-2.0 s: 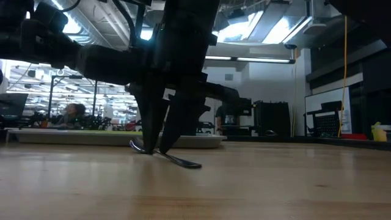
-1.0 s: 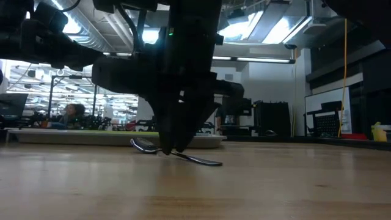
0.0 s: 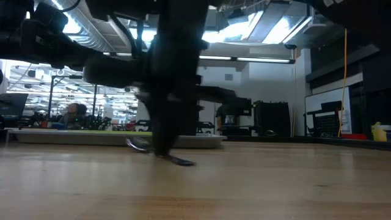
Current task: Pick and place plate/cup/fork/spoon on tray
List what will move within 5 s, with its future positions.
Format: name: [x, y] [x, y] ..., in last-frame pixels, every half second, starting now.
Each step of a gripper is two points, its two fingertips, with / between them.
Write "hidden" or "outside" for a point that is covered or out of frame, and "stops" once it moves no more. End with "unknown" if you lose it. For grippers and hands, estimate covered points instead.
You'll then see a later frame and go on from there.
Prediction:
metal spoon: [160, 153] [167, 138] [172, 126] hidden hidden hidden hidden hidden hidden hidden hidden
robot's right gripper: [160, 145]/[160, 145] [157, 108]/[157, 108] [169, 113]/[170, 113] [171, 121]/[172, 121] [170, 120]/[175, 120] [166, 118]/[171, 119] [161, 120]/[163, 121] [161, 122]/[162, 122] [167, 123]/[168, 124] [167, 122]/[168, 123] [164, 111]/[164, 111]

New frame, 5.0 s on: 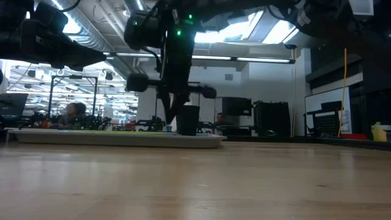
robot's right gripper: [164, 111]/[164, 111] [178, 119]/[178, 119] [176, 124]/[176, 124] [180, 126]/[180, 126] [175, 129]/[175, 129] [172, 129]/[172, 129] [150, 102]/[151, 102] [73, 71]/[76, 72] [100, 120]/[100, 120] [204, 122]/[203, 123] [277, 107]/[275, 108]

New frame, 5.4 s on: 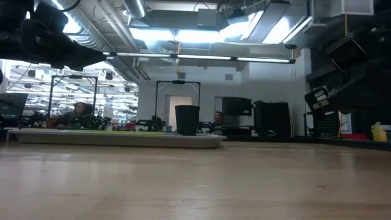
robot's left gripper: [105, 57]/[103, 55] [105, 56]/[103, 55] [105, 56]/[103, 55] [105, 56]/[103, 55] [105, 56]/[103, 55] [105, 56]/[103, 55] [105, 56]/[103, 55] [100, 52]/[97, 51] stops
robot's right gripper: [304, 101]/[301, 102] [311, 95]/[309, 96] [317, 74]/[315, 74] [319, 47]/[317, 48] [312, 42]/[310, 43] [307, 50]/[305, 50] stops

